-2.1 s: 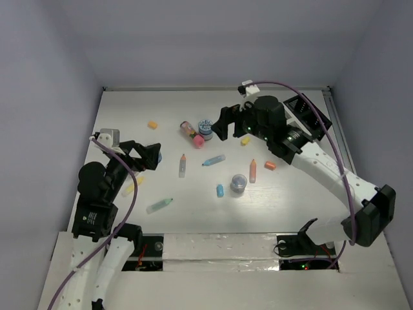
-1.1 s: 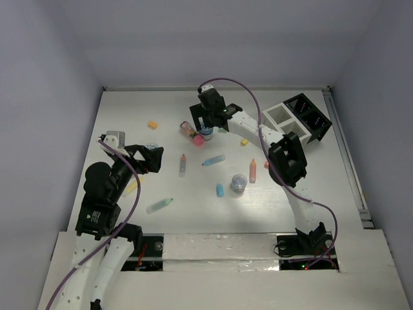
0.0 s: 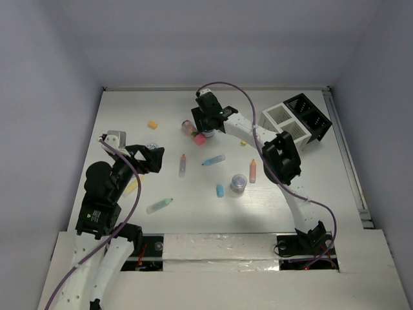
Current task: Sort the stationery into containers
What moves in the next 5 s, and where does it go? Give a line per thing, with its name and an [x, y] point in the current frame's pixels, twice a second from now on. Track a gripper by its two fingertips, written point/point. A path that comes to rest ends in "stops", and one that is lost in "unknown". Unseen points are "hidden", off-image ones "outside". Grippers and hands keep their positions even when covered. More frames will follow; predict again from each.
blue jar with patterned lid: [207, 129] hidden [276, 114] [279, 116] hidden hidden [277, 121] stops
pink-capped tube: [194, 132] [201, 128] [213, 123] [217, 121] stops
robot's left gripper: [140, 145]/[164, 147] [141, 145]/[165, 148] [142, 145]/[166, 148] [142, 145]/[166, 148] [143, 145]/[166, 148] [141, 145]/[165, 147] [108, 153]/[132, 141] [96, 160]/[117, 142] [99, 159]/[120, 142] [116, 148]/[140, 139] [128, 145]/[152, 142]
robot's right gripper: [202, 126]/[215, 122] [251, 83]/[269, 83] [274, 106]/[290, 107] [276, 107]/[292, 109] [272, 106]/[293, 108] [233, 108]/[254, 105] [164, 151]/[179, 139] [147, 160]/[161, 146] [149, 153]/[159, 144] [177, 126]/[191, 119] [275, 95]/[292, 97]

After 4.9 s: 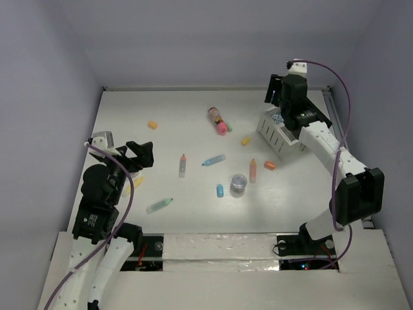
pink-capped tube: [218, 121] [218, 121] [218, 121] [218, 121] [218, 121] [218, 121] [218, 121] [218, 121] [213, 126] [225, 120] [287, 95]
robot's left gripper: [127, 146]/[151, 142] [129, 145]/[154, 142] [130, 145]/[154, 142] [130, 145]/[154, 142] [130, 145]/[155, 142] [131, 145]/[155, 142] [131, 145]/[156, 142] [131, 145]/[156, 142] [132, 144]/[156, 142] [138, 144]/[162, 143] [141, 146]/[165, 149]
robot's right gripper: [269, 90]/[286, 92] [277, 103]/[292, 105] [274, 109]/[290, 111] [267, 99]/[287, 101] [228, 121]/[238, 118] [215, 126]/[226, 122] [216, 128]/[227, 124] [217, 128]/[225, 125] [214, 136]/[222, 132] [226, 126]/[235, 121] [291, 100]/[303, 101]

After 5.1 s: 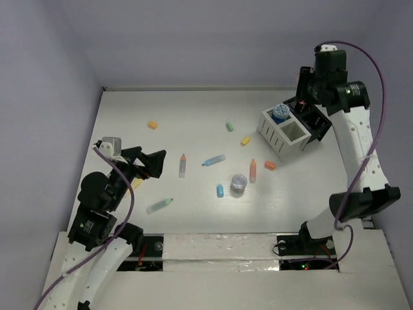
pink-capped tube: [302, 90] [302, 104] [302, 104] [303, 104] [305, 105] [304, 108] [304, 107] [302, 107] stops
robot's right gripper: [297, 95]/[309, 96] [299, 105]/[310, 109] [299, 105]/[309, 109] [303, 103]/[312, 108] [302, 105]/[310, 110] [301, 108]/[309, 112] [301, 105]/[310, 110] [299, 105]/[310, 111] [299, 97]/[310, 104] [242, 141]/[250, 140] [228, 182]/[249, 176]

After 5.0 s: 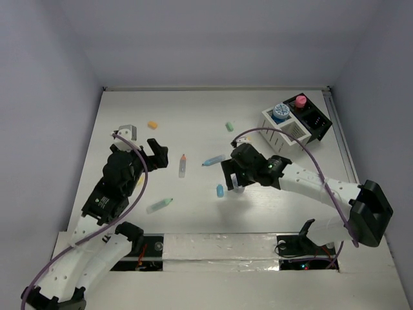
clear jar of clips: [238, 184] [238, 184] [238, 183] hidden hidden [298, 125] [295, 129] [291, 133] stops
robot's left gripper: [142, 150]/[166, 148] [141, 150]/[165, 147] [141, 150]/[165, 147] [142, 149]/[166, 148] [147, 150]/[171, 150] [147, 150]/[171, 151] [147, 150]/[171, 151] [146, 149]/[170, 150] [137, 152]/[162, 147] [99, 147]/[123, 134] [90, 145]/[114, 131]
robot's right gripper: [227, 183]/[248, 176] [231, 186]/[250, 180] [231, 185]/[245, 180] [269, 125]/[285, 127] [305, 122]/[320, 127] [295, 121]/[309, 125] [292, 125]/[306, 129] [286, 126]/[304, 130] [244, 123]/[263, 121] [158, 168]/[170, 155] [127, 176]/[139, 160]

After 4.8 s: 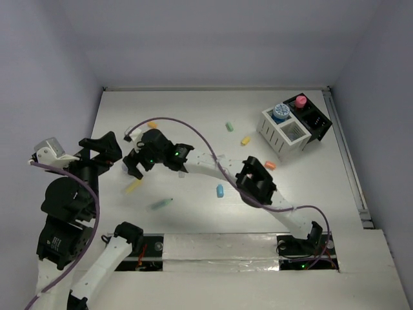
clear jar of clips: [131, 169] [131, 169] [134, 164] [142, 152] [172, 133] [277, 112] [291, 133] stops
robot's left gripper: [89, 145]/[113, 131] [96, 147]/[121, 134] [103, 149]/[128, 137] [107, 151]/[132, 140] [115, 149]/[139, 140] [142, 153]/[166, 151] [143, 151]/[166, 151] [144, 151]/[167, 152] [144, 152]/[167, 152] [142, 151]/[166, 150] [136, 151]/[160, 147]
robot's right gripper: [129, 172]/[141, 156] [128, 177]/[139, 161] [127, 175]/[136, 161] [127, 167]/[136, 158] [156, 133]/[167, 126] [281, 107]/[296, 111] [287, 126]/[301, 130] [289, 122]/[303, 126] [285, 121]/[306, 126] [239, 136]/[255, 134] [203, 176]/[215, 169]

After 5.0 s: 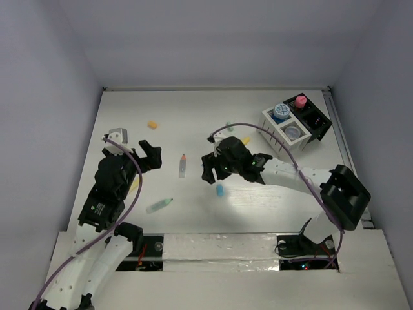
green highlighter: [159, 205] [159, 205] [159, 205] [156, 200] [153, 197] [153, 197] [155, 197] [162, 195] [175, 183] [179, 163] [179, 152]
robot's left gripper: [136, 151]/[160, 147] [131, 150]/[155, 146] [127, 150]/[151, 145] [126, 150]/[150, 145] [118, 146]/[143, 140] [117, 147]/[142, 141] [118, 147]/[143, 142] [119, 149]/[144, 143] [131, 148]/[155, 145] [166, 167]/[177, 165] [176, 160]/[182, 159]
robot's right gripper: [203, 176]/[215, 169] [172, 207]/[182, 196] [152, 217]/[163, 206] [145, 202]/[157, 191] [146, 195]/[156, 188] [148, 198]/[159, 190] [150, 197]/[158, 191] [158, 193]/[161, 191] [173, 186]/[177, 183] [178, 146]/[183, 144] [173, 144]/[178, 142]

